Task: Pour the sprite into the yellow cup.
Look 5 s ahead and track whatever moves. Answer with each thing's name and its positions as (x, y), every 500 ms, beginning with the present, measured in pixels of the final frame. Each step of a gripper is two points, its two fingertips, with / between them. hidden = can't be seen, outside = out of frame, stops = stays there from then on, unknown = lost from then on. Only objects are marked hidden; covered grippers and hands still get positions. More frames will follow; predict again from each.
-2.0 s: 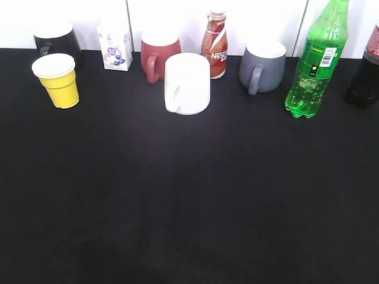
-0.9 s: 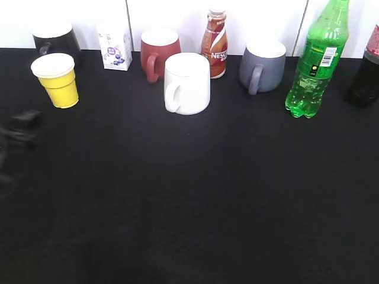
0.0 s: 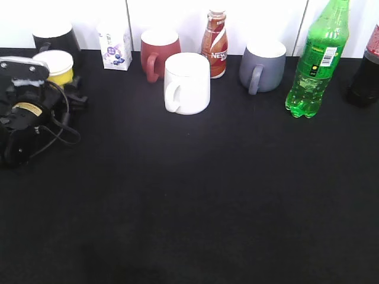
yellow paper cup: (56, 76) (43, 73) (51, 78) (51, 78) (67, 88) (106, 116) (146, 143) (148, 151) (149, 152) (141, 139) (105, 100)
green Sprite bottle: (319, 57) (319, 57) (319, 57) (319, 57) (302, 61) (263, 73) (224, 85) (229, 82) (234, 78) (238, 68) (256, 50)
robot's left gripper: (56, 80)/(79, 82) (41, 64)/(65, 70) (65, 78)/(87, 89) (65, 78)/(87, 89) (68, 80)/(90, 91) (154, 117)/(171, 135) (159, 144)/(174, 163) (161, 152)/(175, 172) (161, 153)/(175, 174) (161, 148)/(176, 167) (103, 96)/(124, 104)
robot's right gripper: outside outside outside (300, 69)/(338, 71) (296, 63)/(320, 63) (227, 94)/(250, 72) (227, 93)/(236, 63) (231, 82)/(236, 51) (237, 75)/(241, 45) (235, 73)/(247, 43) (228, 62)/(254, 54)

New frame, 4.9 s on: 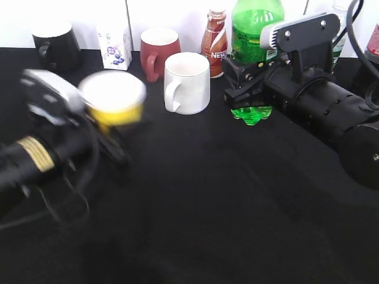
yellow paper cup: (114, 105) (60, 74) (66, 75) (69, 76) stops
green Sprite bottle: (256, 50) (258, 51) (261, 50) (301, 48) (338, 50) (320, 56) stops
robot's left gripper: (126, 110)/(146, 121) (67, 77)/(86, 80) (71, 82)/(97, 86) (8, 83)/(42, 86) (7, 69)/(44, 78) (8, 70)/(44, 78) outside/(11, 159) outside stops
robot's right gripper: (228, 62)/(254, 54) (228, 61)/(254, 55) (228, 60)/(254, 55) (275, 42)/(303, 40) (301, 60)/(323, 61) (296, 82)/(329, 80) (370, 100)/outside outside stops

